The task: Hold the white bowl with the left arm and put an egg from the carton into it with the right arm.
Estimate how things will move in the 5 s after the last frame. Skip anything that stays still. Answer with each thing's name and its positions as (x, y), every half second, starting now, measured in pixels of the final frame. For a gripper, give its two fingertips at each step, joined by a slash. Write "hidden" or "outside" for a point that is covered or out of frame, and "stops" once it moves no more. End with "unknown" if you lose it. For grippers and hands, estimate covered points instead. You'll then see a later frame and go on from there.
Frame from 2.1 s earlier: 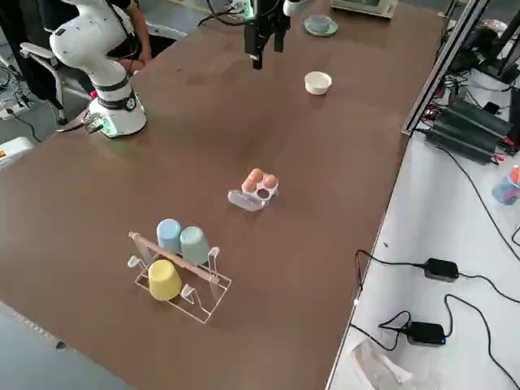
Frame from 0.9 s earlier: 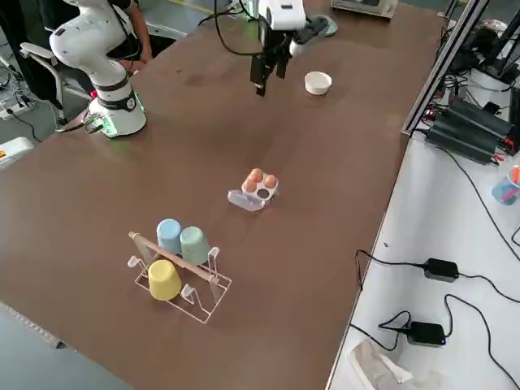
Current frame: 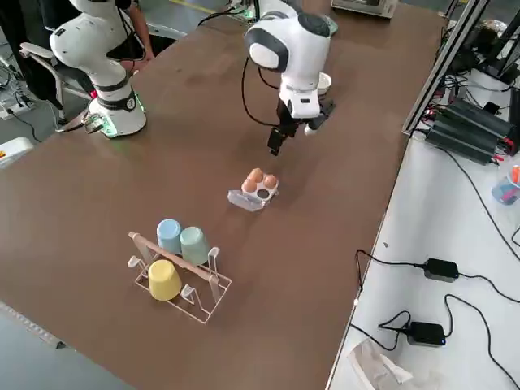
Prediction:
left gripper: (275, 154)/(291, 136) (273, 169)/(288, 151) (272, 184)/(285, 166) (266, 185)/(280, 168) (261, 187)/(276, 170) stops
right gripper: outside outside (347, 37)/(365, 47) (337, 49)/(354, 59) (328, 60)/(345, 69) (323, 64)/(340, 72) (318, 68)/(336, 76) (314, 71)/(333, 79) stops

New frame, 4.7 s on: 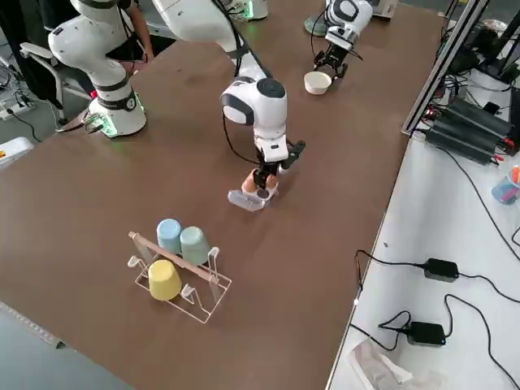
brown egg: (271, 181) (271, 181) (271, 181) (272, 180) (274, 178) (275, 175) (294, 140) (308, 106) (314, 79) stops
left gripper: (262, 188)/(275, 172) (263, 188)/(275, 174) (265, 188)/(274, 176) (267, 186)/(275, 176) (269, 184)/(277, 173) (271, 182)/(279, 171) (290, 147)/(297, 136) (304, 111)/(312, 101) (310, 82)/(318, 74) stops

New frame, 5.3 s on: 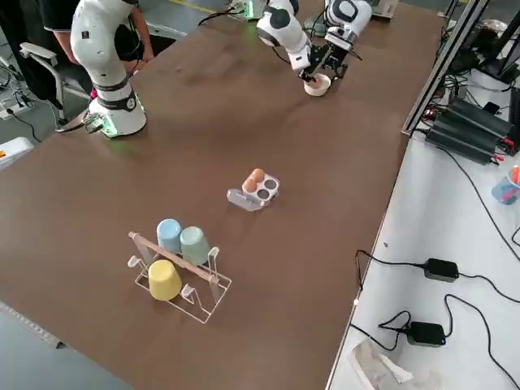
left gripper: (310, 83)/(320, 76) (310, 100)/(322, 87) (302, 115)/(314, 98) (291, 126)/(305, 107) (278, 129)/(294, 108) (269, 108)/(285, 87) (260, 82)/(276, 62) (256, 79)/(274, 58) stops
right gripper: (313, 71)/(332, 80) (315, 71)/(334, 80) (327, 64)/(346, 72) (343, 51)/(362, 57) (362, 20)/(384, 26) outside outside outside outside outside outside

